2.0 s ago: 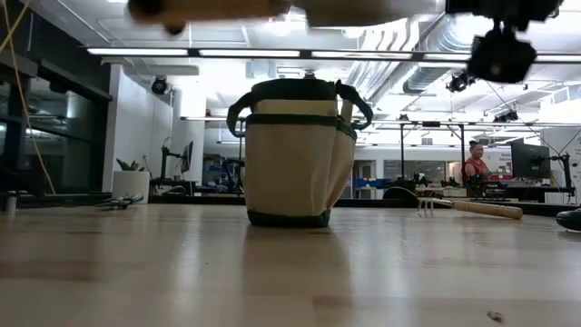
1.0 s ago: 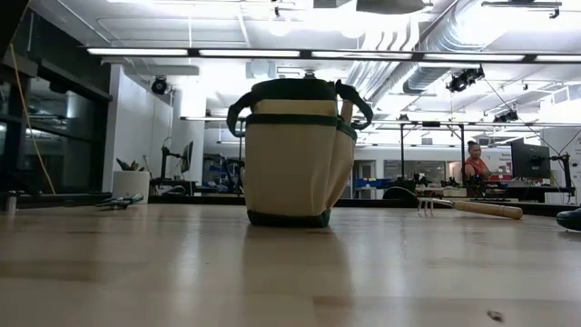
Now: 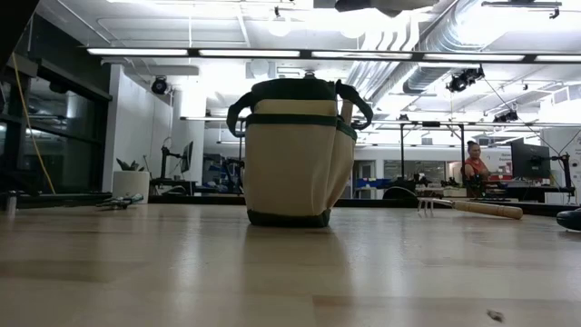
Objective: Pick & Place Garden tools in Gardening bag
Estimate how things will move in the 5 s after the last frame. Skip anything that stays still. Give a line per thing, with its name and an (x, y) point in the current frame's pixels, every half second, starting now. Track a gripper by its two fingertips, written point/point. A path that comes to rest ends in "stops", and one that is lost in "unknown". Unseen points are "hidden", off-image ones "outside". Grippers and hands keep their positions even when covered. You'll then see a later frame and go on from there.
robot's left gripper: outside outside (275, 4)/outside outside outside outside outside outside outside outside outside
robot's right gripper: outside/(338, 8) outside/(343, 3) (356, 7)/(354, 14) outside outside outside outside outside outside outside outside

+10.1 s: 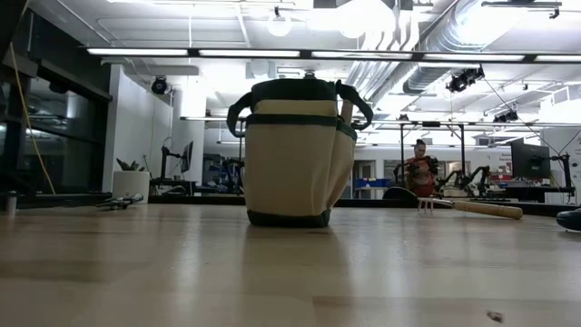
wooden-handled trowel: hidden hidden hidden (345, 95) (344, 105) (352, 134) stops
robot's left gripper: outside (302, 21)/(308, 6) (260, 30)/(265, 13) (251, 39)/(256, 23) (251, 39)/(256, 22) (251, 39)/(256, 22) (247, 25)/(251, 8) (246, 23)/(250, 6) (246, 23)/(250, 6) (241, 12)/outside (239, 6)/outside
robot's right gripper: outside outside (337, 8)/(337, 14) (324, 28)/(324, 34) (321, 34)/(321, 40) (322, 36)/(321, 45) (339, 35)/(338, 39) (358, 61)/(358, 61) (360, 73)/(360, 73) (358, 42)/(358, 42) (410, 85)/(410, 85)

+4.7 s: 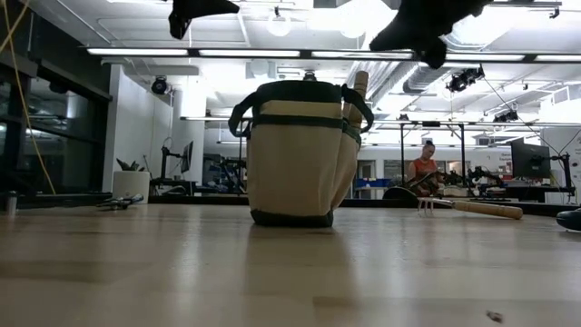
wooden-handled hand rake: (470, 208) (470, 208) (470, 208) (470, 208) (470, 208) (470, 208) (470, 204) (452, 174) (393, 81) (365, 5) hidden
robot's left gripper: (239, 7)/outside (239, 6)/outside (240, 1)/outside outside outside outside outside outside outside outside outside
robot's right gripper: (369, 49)/(369, 49) (443, 112)/(444, 113) (443, 158)/(459, 159) (453, 198)/(468, 196) (456, 208)/(470, 206) (458, 218)/(472, 217) (464, 218)/(468, 218) (441, 185)/(445, 187) (377, 77)/(379, 83) outside outside

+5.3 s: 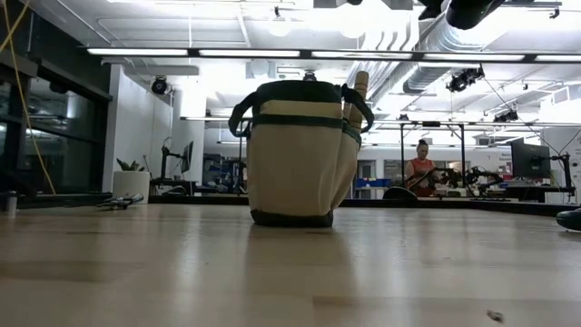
robot's left gripper: outside outside outside outside outside outside outside outside outside (288, 6)/(290, 2) (284, 10)/(285, 6)
robot's right gripper: outside outside outside outside outside outside outside outside outside outside (305, 9)/(301, 18)

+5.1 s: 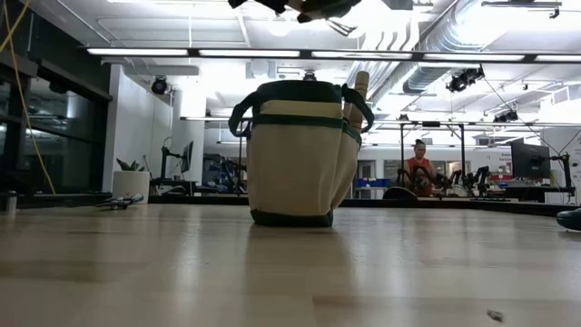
wooden-handled hand rake: (315, 13) (316, 17) (315, 19) (317, 26) (324, 32) (327, 24) (321, 6) hidden hidden hidden (320, 0)
robot's left gripper: (283, 12)/(285, 7) (280, 13)/(281, 9) (279, 14)/(280, 9) (254, 17)/(258, 4) (216, 4)/outside (259, 11)/outside (282, 0)/outside outside outside outside outside
robot's right gripper: (303, 10)/(299, 20) (297, 21)/(296, 25) (297, 21)/(296, 23) (301, 31)/(301, 33) (314, 36)/(314, 39) (307, 19)/(307, 24) outside outside outside outside outside

